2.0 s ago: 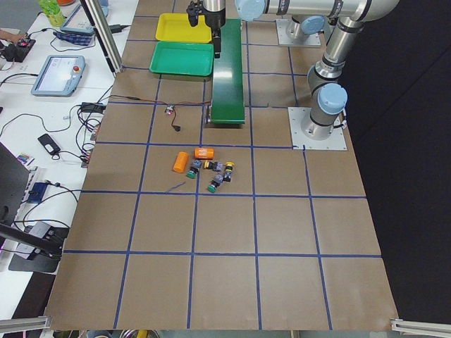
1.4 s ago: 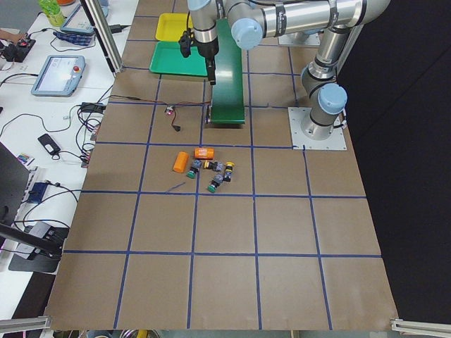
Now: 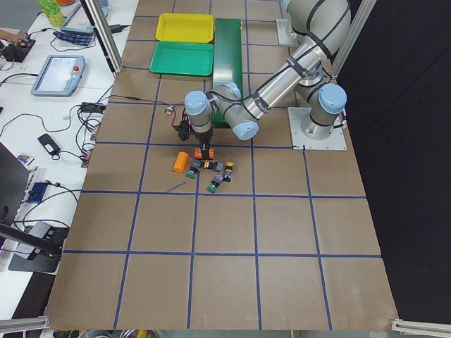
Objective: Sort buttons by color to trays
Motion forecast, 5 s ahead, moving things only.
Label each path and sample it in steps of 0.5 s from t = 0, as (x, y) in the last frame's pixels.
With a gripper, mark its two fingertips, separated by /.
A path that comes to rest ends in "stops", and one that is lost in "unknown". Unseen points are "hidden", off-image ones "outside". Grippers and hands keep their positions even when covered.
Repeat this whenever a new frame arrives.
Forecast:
orange cylinder with white print: (204, 153) (203, 152) (203, 151) (215, 128) (227, 106) (230, 100) (231, 100) (231, 97) (231, 95) (231, 92) (231, 90)
robot's left gripper: (208, 157)/(209, 141) (209, 158)/(210, 145) (208, 156)/(209, 148) (208, 142)/(212, 134) (222, 107)/(230, 102) (229, 104)/(238, 100) (221, 103)/(236, 99) (210, 123)/(227, 115) (206, 153)/(222, 141) (204, 167)/(217, 154) (206, 172)/(217, 158)

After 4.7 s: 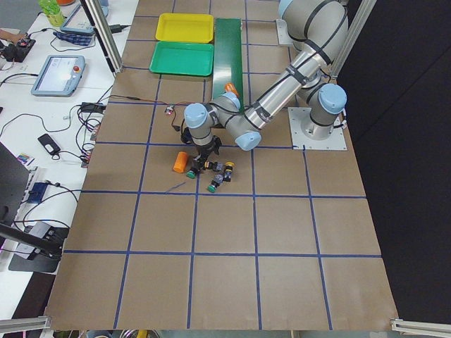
orange cylinder with white print: (231, 92) (231, 89) (231, 87) (231, 86) (230, 84) (230, 82) (230, 80) hidden hidden hidden (228, 70)
yellow push button: (213, 165) (213, 166) (213, 167) (217, 144) (223, 112) (226, 102) (227, 98) (227, 96) (227, 94) (227, 91) (227, 89)
robot's left gripper: (205, 169)/(217, 155) (207, 175)/(218, 161) (212, 173)/(217, 166) (215, 151)/(219, 144) (223, 115)/(225, 108) (230, 101)/(231, 95) (228, 103)/(229, 91) (215, 107)/(218, 92) (213, 144)/(218, 127) (212, 180)/(220, 163) (207, 189)/(218, 173)

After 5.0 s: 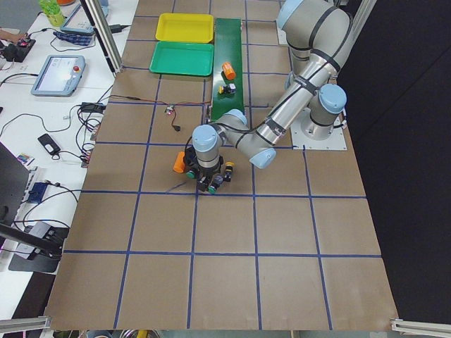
orange cylinder with white print: (228, 70) (228, 68) (228, 66) (228, 64) (228, 62) (228, 60) (228, 58) (228, 56) (228, 54) (228, 52) (228, 50)
yellow push button: (227, 89) (227, 86) (227, 84) (227, 82) (227, 80) (227, 77) (227, 75) (227, 73) hidden hidden hidden
green push button: (215, 184) (214, 184) (214, 184) (214, 183) (214, 183) (214, 183) (212, 170) (211, 156) (217, 128) (223, 98) (225, 88)
robot's left gripper: (208, 189)/(218, 173) (207, 191)/(218, 175) (208, 192)/(219, 176) (208, 191)/(219, 175) (210, 191)/(220, 175) (211, 192)/(221, 175) (211, 190)/(221, 175) (211, 167)/(219, 152) (212, 121)/(217, 108) (224, 97)/(225, 84) (227, 97)/(227, 83)

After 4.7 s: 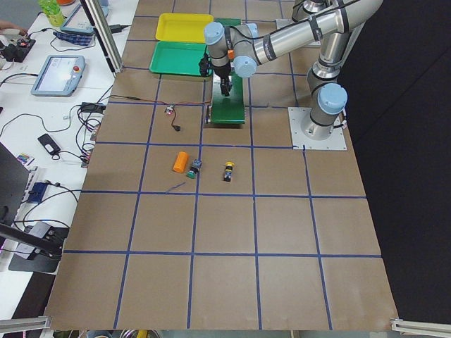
orange cylinder with white print: (228, 51) (228, 49) (228, 47) (228, 45) (228, 43) (228, 41) (228, 39) (228, 37) (228, 35) (228, 33) (228, 31)
yellow push button: hidden hidden hidden (227, 60) (227, 59) (227, 57) (227, 54) (227, 52) (227, 50) (227, 49) hidden
green push button: (225, 87) (225, 88) (225, 89) (225, 87) (225, 85) (225, 83) (225, 80) (225, 78) (225, 76) (225, 75) hidden
yellow push button: (228, 171) (228, 171) (228, 171) (228, 171) (228, 171) (228, 171) (227, 172) (226, 172) (225, 161) (225, 143) (226, 119)
robot's left gripper: (227, 96)/(228, 83) (225, 97)/(226, 82) (220, 116)/(219, 101) (224, 150)/(227, 133) (226, 172)/(231, 154) (226, 177)/(231, 159) (226, 179)/(231, 161) (227, 180)/(232, 162) (226, 175)/(230, 160) (223, 140)/(225, 126) (225, 106)/(225, 93)

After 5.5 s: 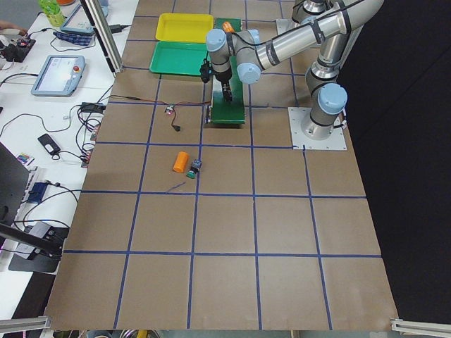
orange cylinder with white print: (228, 29) (228, 27) (228, 26) (228, 24) (228, 22) (228, 21) (228, 19) (229, 17) (228, 15) (226, 14) (223, 13)
yellow push button: hidden hidden (227, 39) (227, 38) (227, 36) (227, 34) (227, 32) (223, 28) (209, 18) (199, 14) (198, 19)
yellow push button: (227, 93) (225, 92) (224, 90) (223, 88) (223, 86) (223, 83) (223, 81) (223, 78) hidden hidden hidden
green push button: (194, 168) (194, 168) (194, 168) (194, 168) (194, 168) (194, 168) (194, 168) (192, 167) (197, 150) (205, 129) (213, 115)
robot's left gripper: (229, 100)/(228, 88) (221, 99)/(221, 84) (210, 109)/(210, 93) (196, 148)/(201, 131) (185, 168)/(196, 153) (188, 176)/(199, 160) (193, 174)/(204, 158) (192, 175)/(201, 163) (195, 161)/(202, 147) (209, 125)/(212, 111) (221, 96)/(222, 84)
robot's right gripper: outside outside outside (231, 24)/(231, 15) (232, 33)/(232, 24) (232, 34)/(233, 24) (232, 38)/(231, 28) (229, 36)/(228, 31) (213, 23)/(213, 18) (199, 15)/(200, 11) (201, 14)/(202, 6)

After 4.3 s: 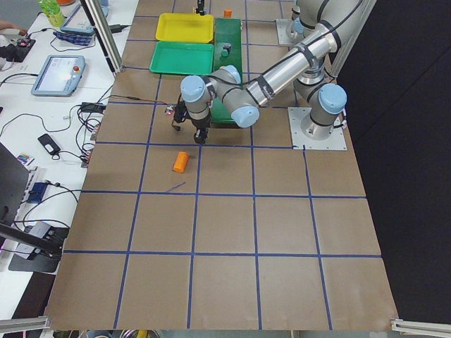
orange cylinder with white print: (228, 14) (224, 14) (221, 13) stops
yellow push button: (199, 11) (199, 16) (198, 21) (197, 26) stops
green push button: (226, 49) hidden hidden hidden hidden (226, 38) (226, 36) (226, 34) (216, 39) (206, 45) (195, 51)
green push button: (201, 135) (209, 122) (217, 109) (225, 95) (227, 91) (227, 88) (227, 85) (227, 82) (227, 79) (227, 77) (227, 74)
robot's left gripper: (203, 143)/(208, 129) (214, 106)/(216, 93) (226, 96)/(227, 83) (227, 94)/(227, 80) (214, 97)/(215, 81) (192, 126)/(197, 110) (175, 152)/(183, 136) (173, 162)/(183, 147) (174, 164)/(184, 149) stops
robot's right gripper: (203, 16)/(204, 12) (200, 15)/(201, 9) (206, 13)/(206, 3) (229, 17)/(224, 9) (237, 26)/(225, 20) (234, 30)/(221, 25) (234, 33)/(221, 30) (233, 35)/(222, 32) (227, 33)/(221, 31) (205, 32)/(199, 30) (199, 39)/(189, 36)

